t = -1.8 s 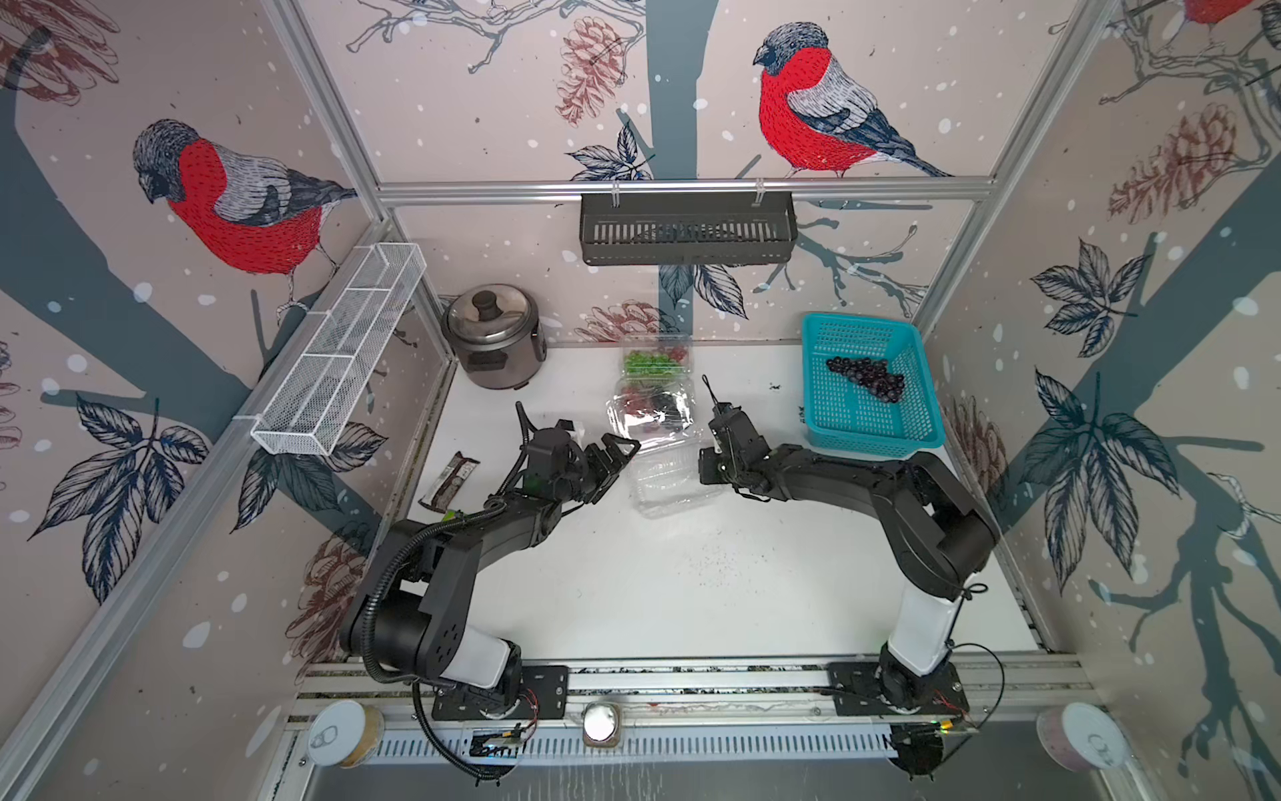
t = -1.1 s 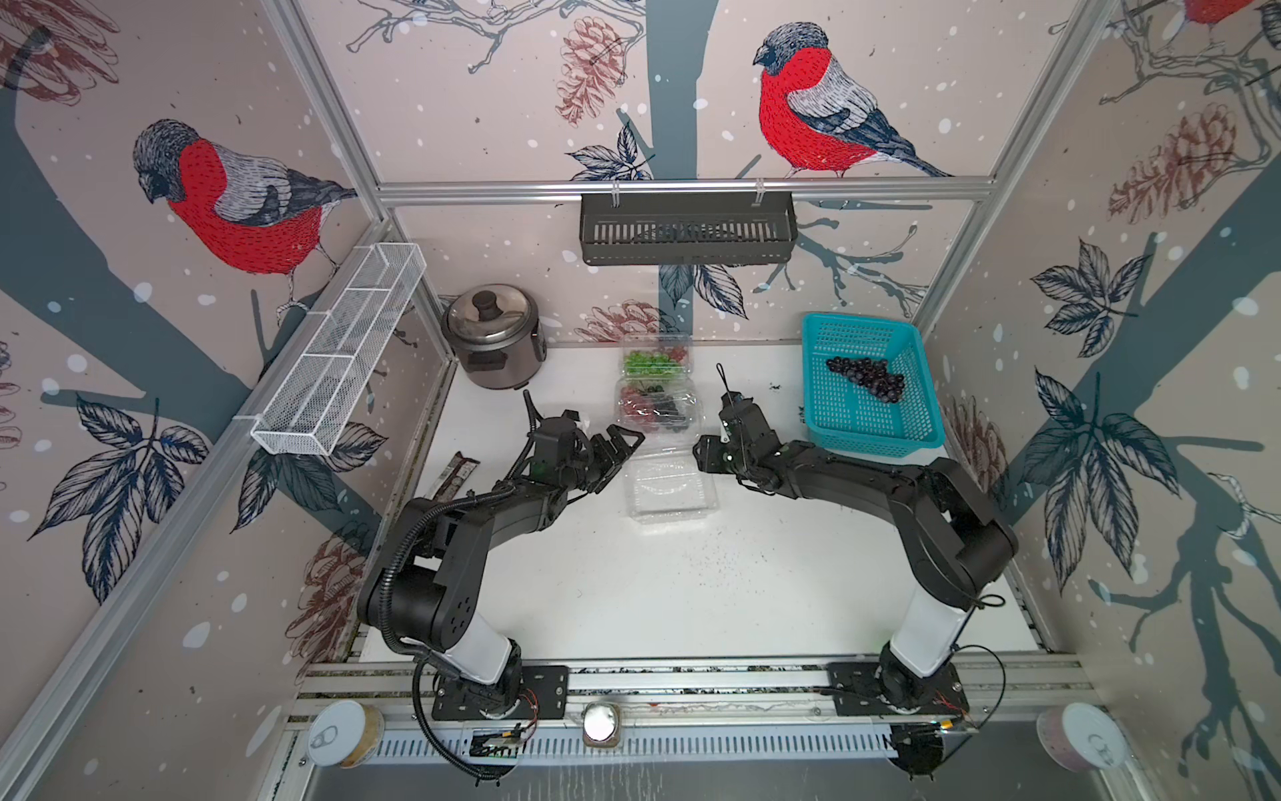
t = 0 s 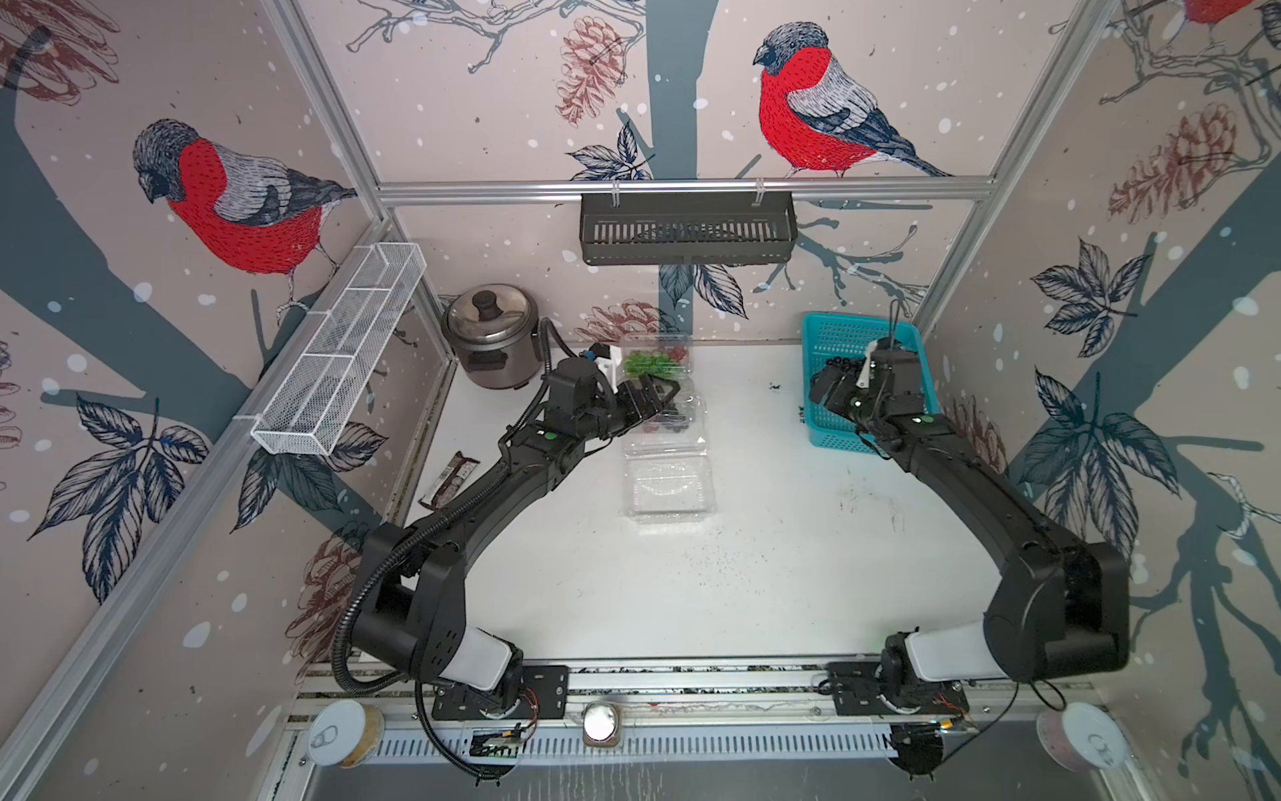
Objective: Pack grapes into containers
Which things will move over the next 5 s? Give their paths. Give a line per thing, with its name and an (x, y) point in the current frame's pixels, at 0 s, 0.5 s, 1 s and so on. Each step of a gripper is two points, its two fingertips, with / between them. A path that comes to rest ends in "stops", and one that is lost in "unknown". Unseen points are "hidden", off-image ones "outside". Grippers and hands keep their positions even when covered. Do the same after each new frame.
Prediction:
robot's left gripper: (649, 405)/(678, 386) (728, 393)/(757, 377) (746, 400)/(772, 381) (750, 411)/(775, 391) (750, 415)/(775, 394) stops
robot's right gripper: (814, 379)/(857, 399) (875, 360)/(910, 389) (856, 350)/(893, 372) (819, 359)/(858, 373) (853, 349)/(893, 366) (825, 361)/(864, 375) (830, 347)/(869, 364) (865, 383)/(894, 401) (876, 397)/(890, 405) (877, 400)/(883, 404) (876, 386)/(878, 387)

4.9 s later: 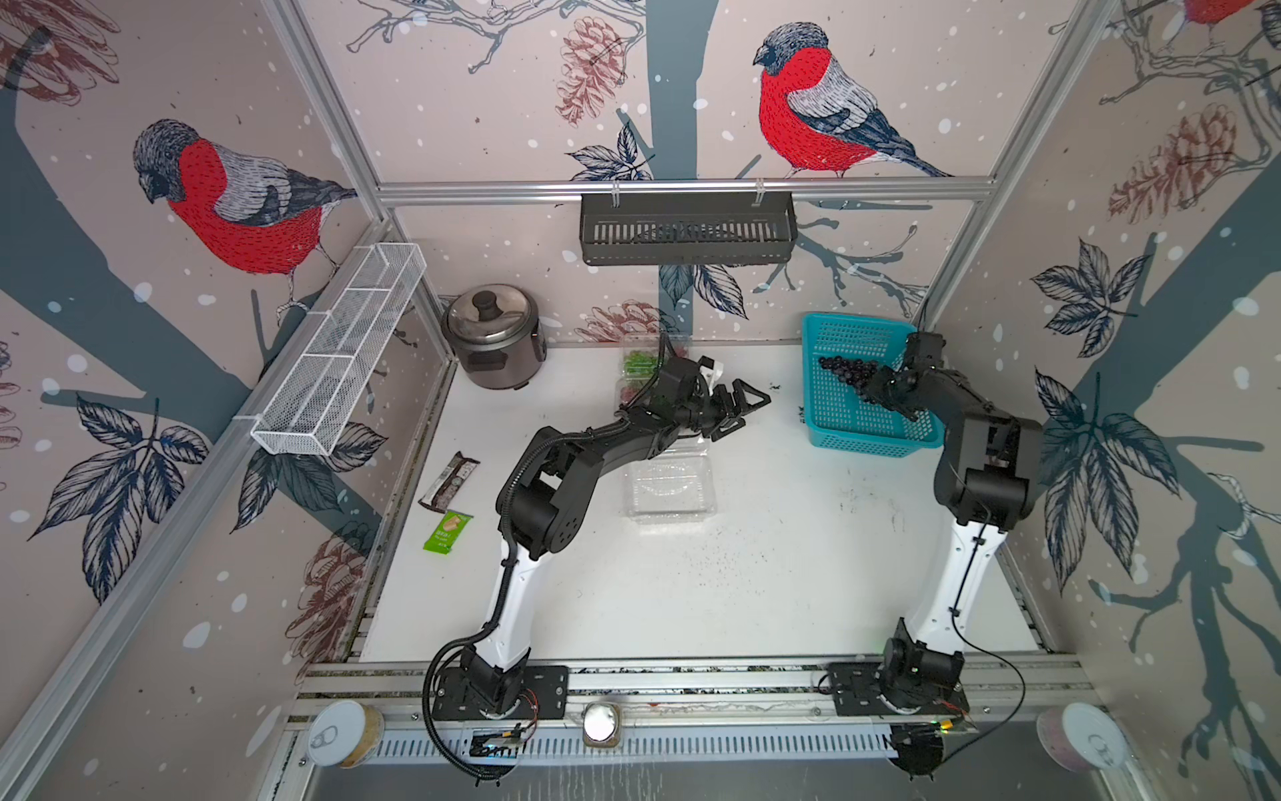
dark purple grape bunch: (859, 378) (859, 378) (859, 379) (859, 379) (864, 371) (868, 364) (866, 354) (853, 342) (762, 365) (691, 409) (659, 445)
robot's left gripper: (746, 421)/(770, 400) (746, 423)/(769, 401) (746, 423)/(769, 401) (745, 424)/(768, 402) (742, 424)/(765, 401) (742, 423)/(764, 401) (747, 407)/(771, 386) (742, 381)/(769, 364) (683, 401)/(708, 381) (641, 442)/(662, 421) (615, 459)/(635, 436)
robot's right gripper: (876, 394)/(877, 395) (880, 373)/(883, 375) (874, 399)/(893, 411) (863, 399)/(870, 405) (871, 382)/(873, 383) (876, 371)/(877, 372) (881, 348)/(883, 350) (860, 333)/(862, 334) (773, 347)/(775, 348) (693, 410)/(695, 410) (659, 439)/(661, 439)

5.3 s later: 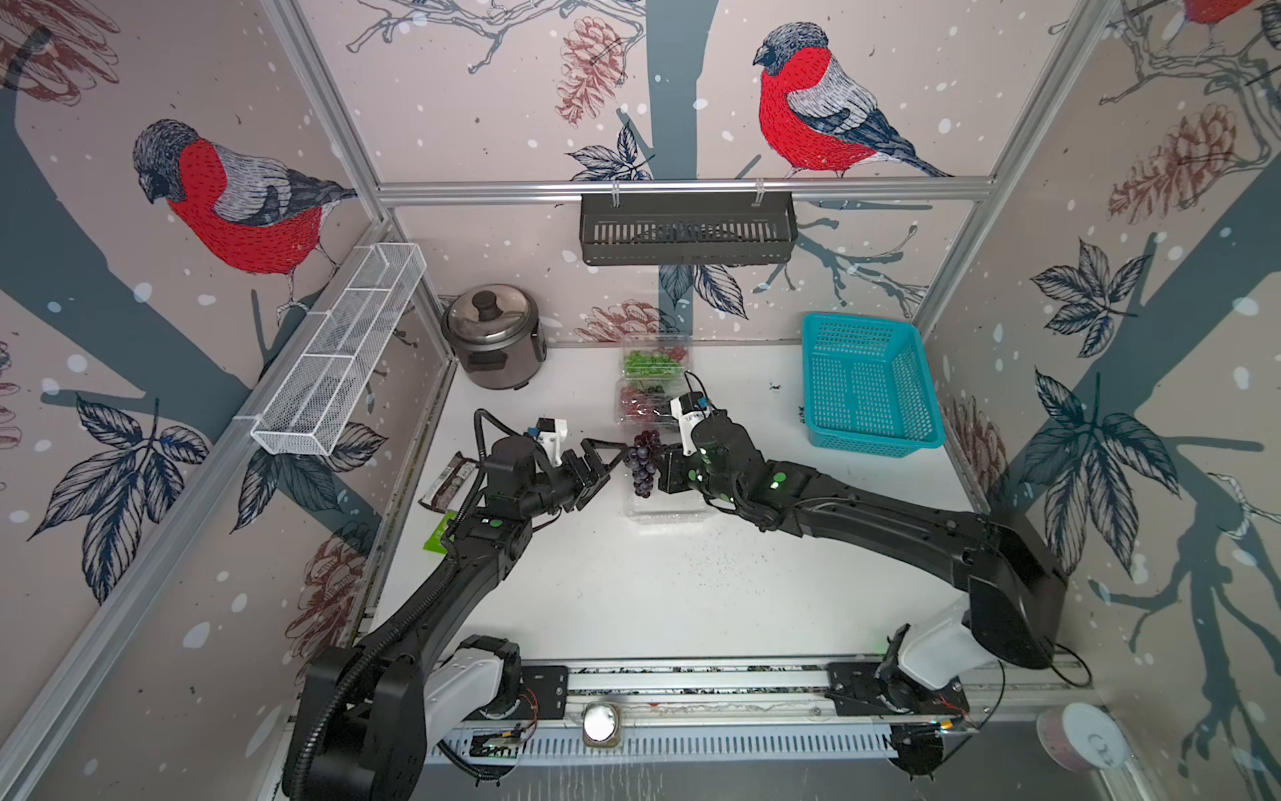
dark purple grape bunch: (648, 461) (653, 475) (656, 482) (658, 484) (662, 485) (679, 481) stops
robot's left gripper: (609, 474)/(626, 448) (607, 481)/(624, 455) (610, 484)/(628, 458) (602, 489)/(624, 464) (606, 509)/(631, 483) (633, 503)/(657, 479) (641, 498)/(663, 474) stops
robot's right gripper: (651, 455)/(653, 454) (652, 471)/(653, 470) (672, 487)/(674, 487) (677, 488)/(679, 488) (688, 480)/(690, 480) (702, 470)/(704, 470) (680, 480)/(682, 480) (690, 482)/(694, 482) (696, 474)/(714, 473) (705, 460)/(732, 459) (679, 473)/(715, 472)

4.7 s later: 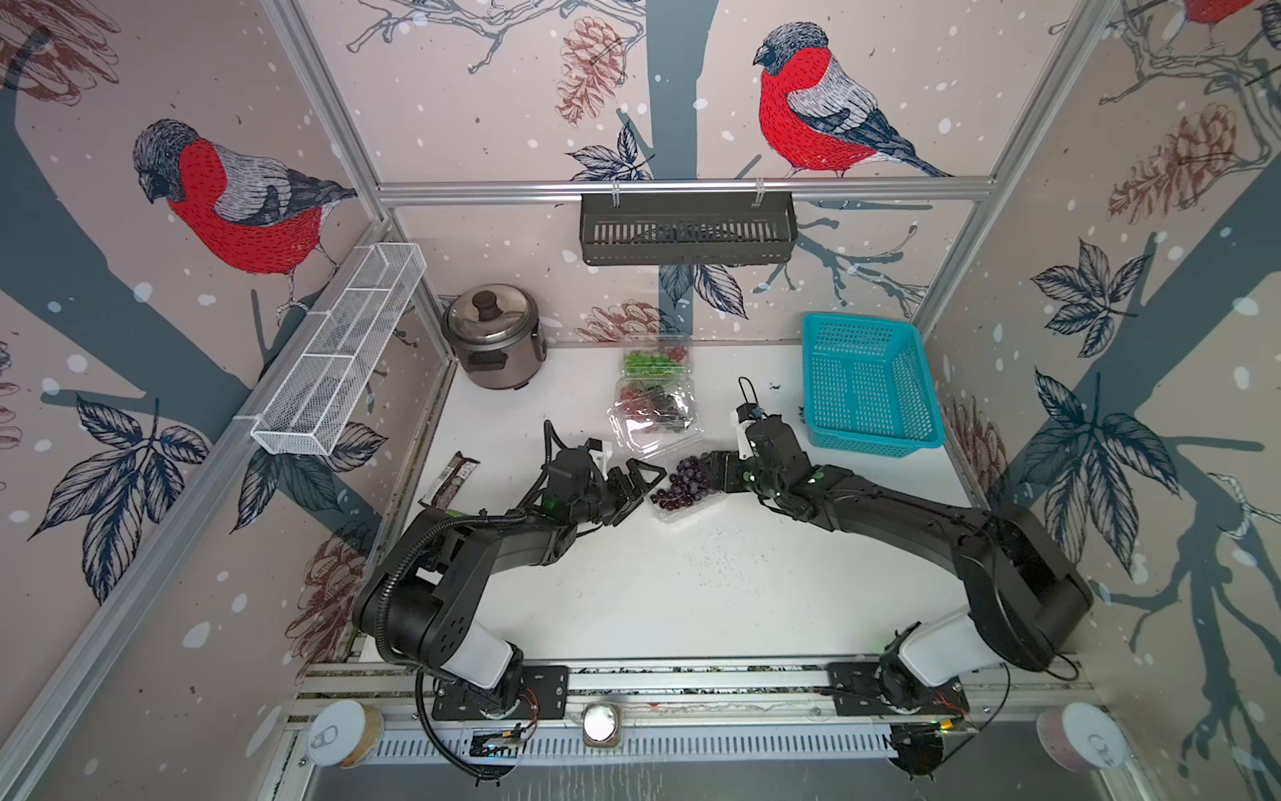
robot's left gripper: (643, 497)/(665, 473) (643, 496)/(665, 473) (623, 468)/(647, 446) (614, 449)/(641, 427) (624, 438)/(649, 418) (630, 428)/(655, 411) (629, 428)/(656, 412) (641, 434)/(668, 420) (655, 433)/(683, 419) (681, 445)/(710, 433) (697, 456)/(727, 446)
robot's right gripper: (700, 463)/(731, 462) (677, 476)/(714, 476) (701, 458)/(739, 459) (712, 486)/(747, 491) (694, 489)/(727, 494) (683, 487)/(715, 494) (685, 477)/(716, 485) (698, 476)/(729, 485) (720, 476)/(750, 486) (734, 477)/(761, 489) (732, 483)/(746, 493)

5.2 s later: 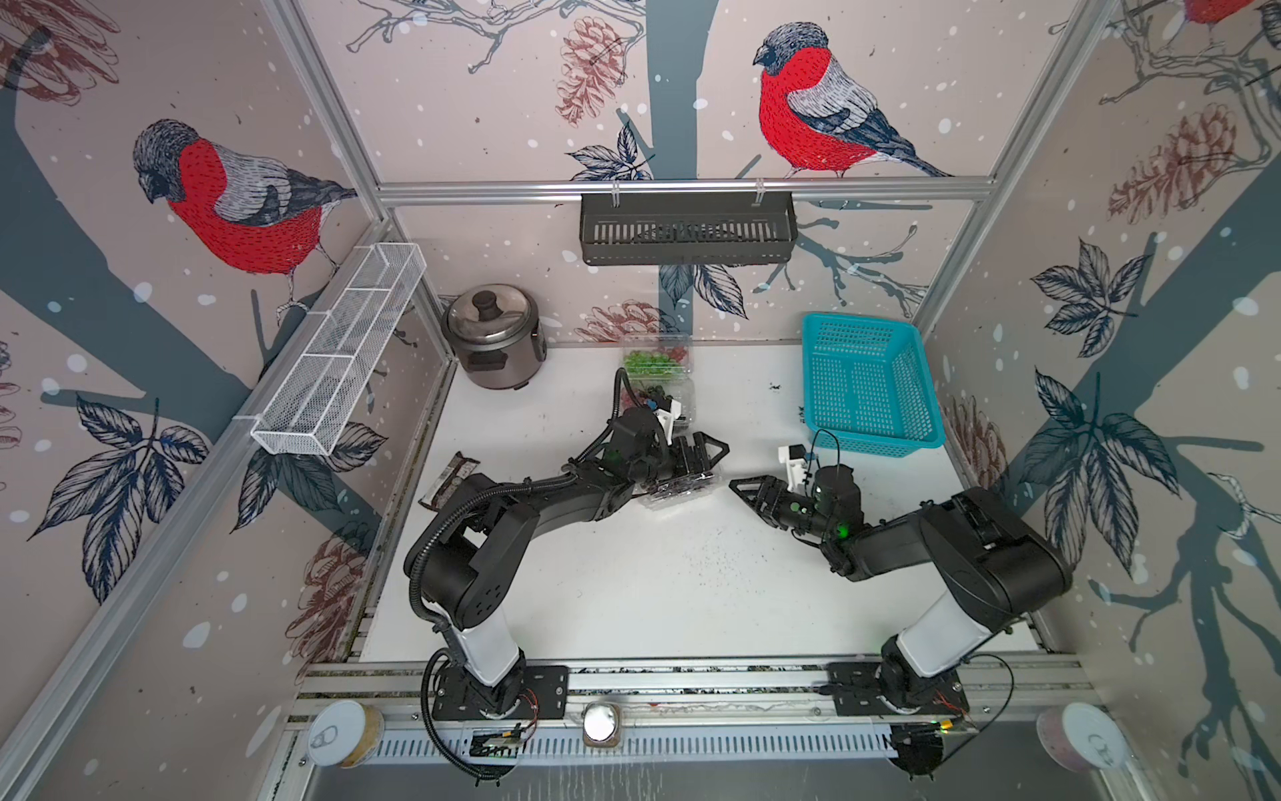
robot's left gripper: (698, 459)/(728, 449) (694, 463)/(725, 452) (694, 463)/(725, 452) (693, 464)/(724, 454) (693, 465)/(724, 454) (693, 465)/(724, 454) (693, 465)/(723, 455) (691, 465)/(722, 455) (686, 459)/(717, 448) (635, 461)/(667, 447) (638, 480)/(665, 460)
robot's right gripper: (731, 484)/(741, 494) (728, 485)/(733, 494) (725, 477)/(727, 486) (724, 477)/(725, 483) (722, 475)/(722, 480) (722, 476)/(722, 479) (722, 477)/(722, 480) (723, 476)/(723, 479) (725, 468)/(726, 474) (726, 449)/(742, 464) (725, 441)/(758, 452)

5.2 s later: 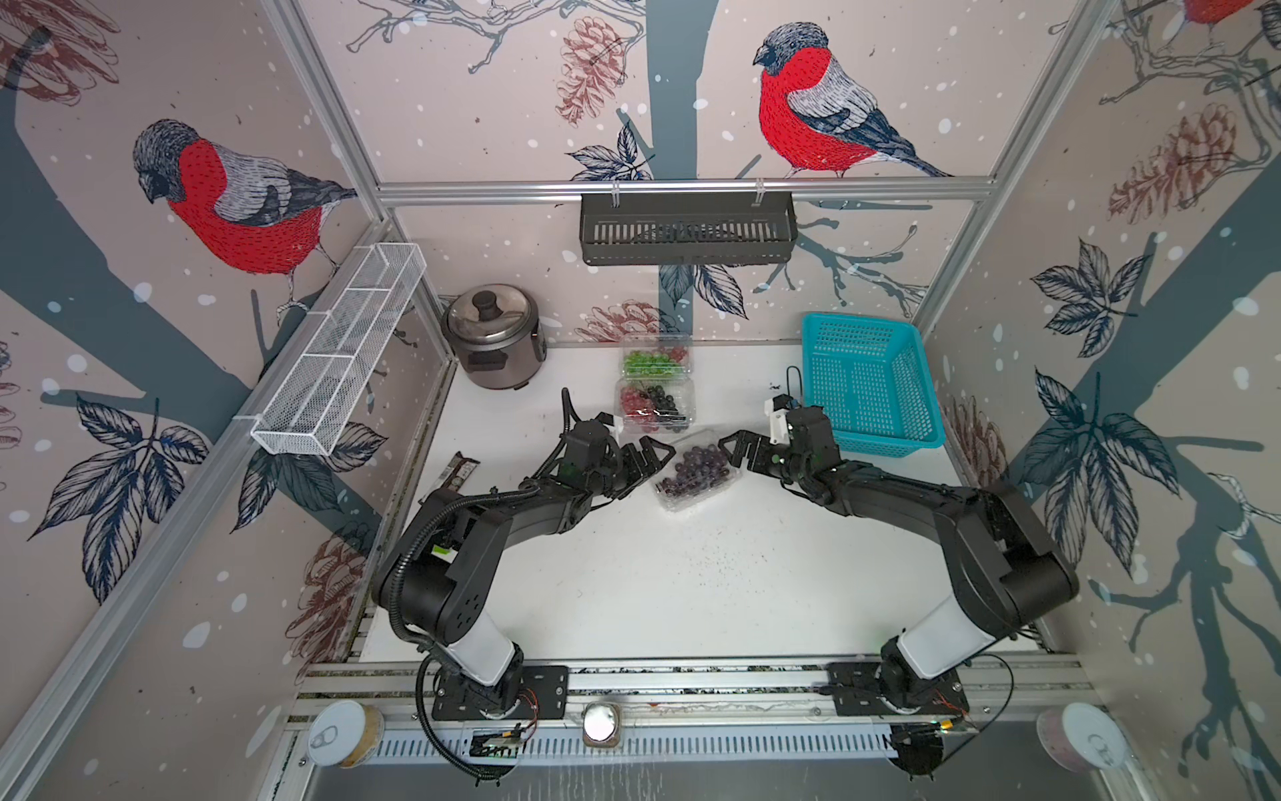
dark purple grape bunch: (695, 471) (710, 466) stops
clear plastic clamshell container: (695, 469) (709, 463) stops
robot's left gripper: (647, 472)/(674, 451) (676, 443)/(702, 423) (660, 456)/(689, 438) (656, 484)/(674, 468) (658, 482)/(666, 473) (660, 483)/(666, 475) (663, 476)/(667, 471) stops
robot's right gripper: (720, 443)/(754, 453) (732, 457)/(766, 467) (734, 458)/(762, 471) (722, 459)/(748, 471) (731, 457)/(756, 471) (723, 462)/(748, 474) stops

